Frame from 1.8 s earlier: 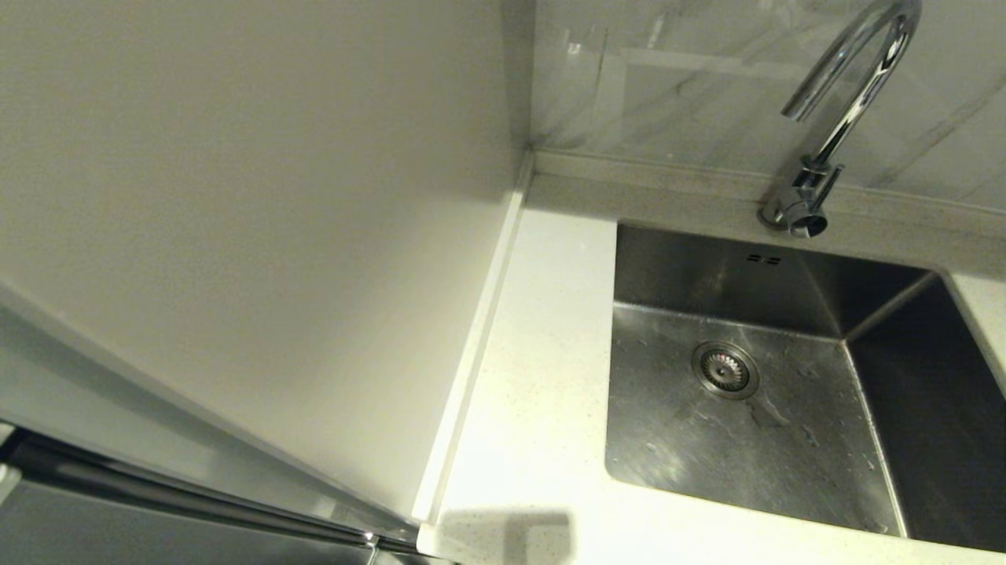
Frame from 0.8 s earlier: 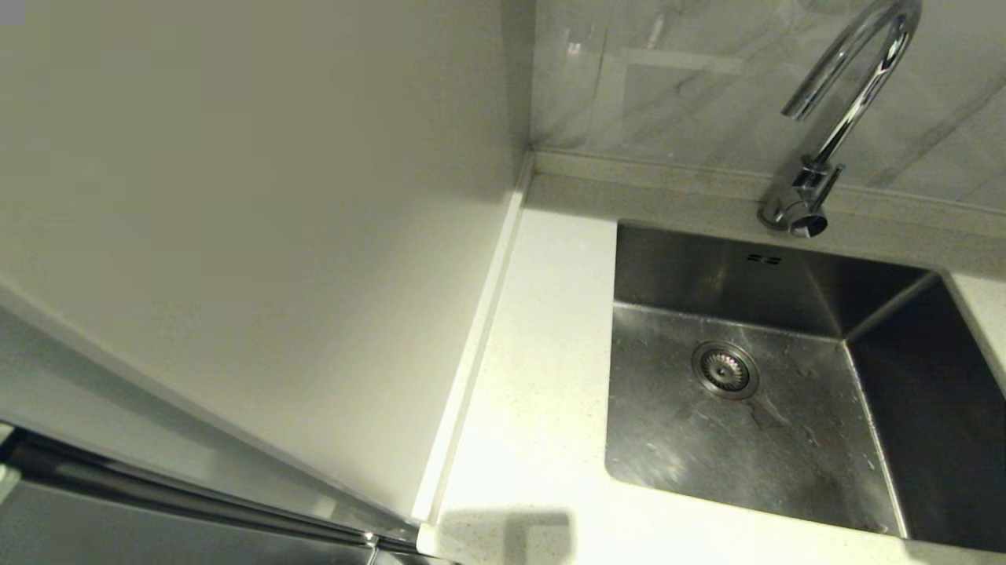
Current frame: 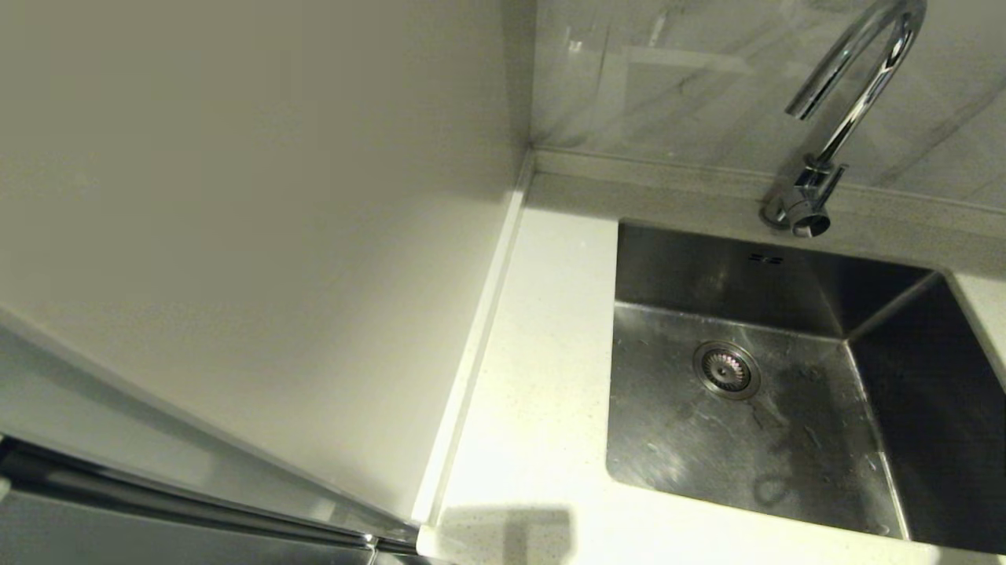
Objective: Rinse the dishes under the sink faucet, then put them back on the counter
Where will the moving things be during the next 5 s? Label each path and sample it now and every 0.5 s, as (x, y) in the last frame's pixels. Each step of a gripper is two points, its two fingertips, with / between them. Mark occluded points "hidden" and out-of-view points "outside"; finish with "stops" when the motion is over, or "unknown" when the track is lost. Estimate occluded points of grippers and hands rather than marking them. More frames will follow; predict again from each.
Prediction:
robot's right gripper: outside outside outside outside outside outside outside outside outside outside (941, 416)/(944, 416)

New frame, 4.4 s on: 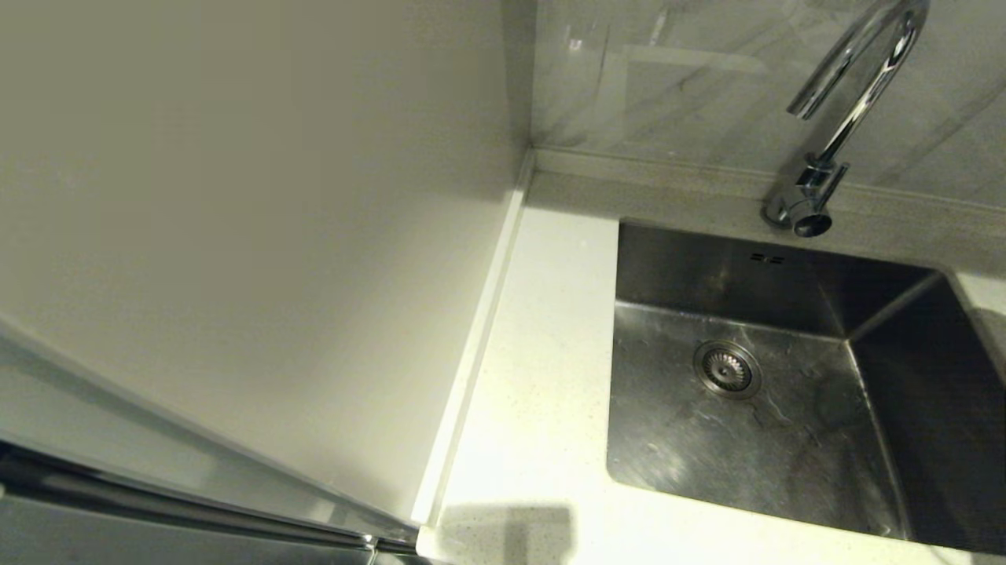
pink bowl: hidden hidden hidden (850, 375) (817, 373) (799, 369) (796, 368) stops
robot's right gripper: outside (961, 406)/(963, 406) (862, 404)/(864, 404) (799, 388)/(801, 388) (767, 382)/(769, 382) (755, 364)/(757, 364) (758, 363)/(766, 363) (750, 359)/(791, 360) (806, 326)/(879, 334) outside outside

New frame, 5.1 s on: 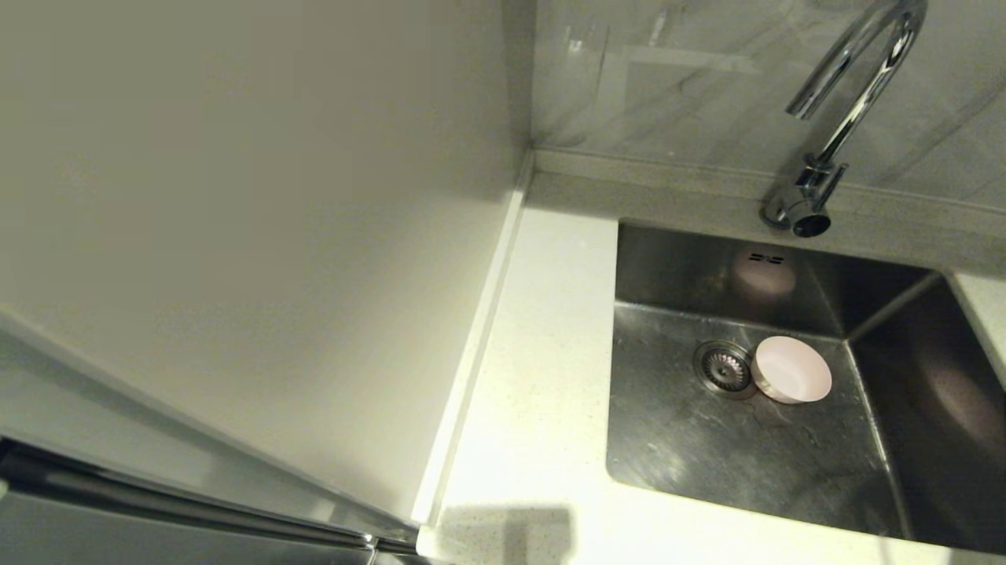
robot's right gripper: outside outside outside outside outside outside outside (983, 448)/(985, 448) (874, 435)/(876, 435) (876, 407)/(878, 407) (863, 443)/(865, 443)

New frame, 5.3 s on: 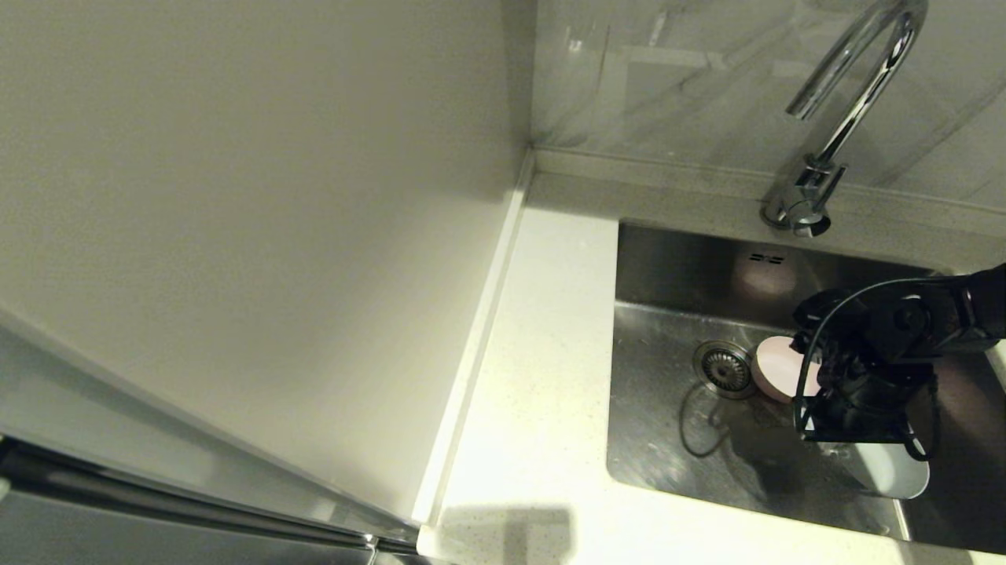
pale blue-grey bowl: (874, 450) (839, 444) (830, 447) (826, 452) (817, 459) stops
robot's right gripper: (829, 447)/(831, 447) (797, 440)/(799, 440) (788, 442)/(790, 442) (787, 446)/(788, 446) (766, 447)/(799, 448) (767, 423)/(827, 427) (951, 385)/outside outside outside stops

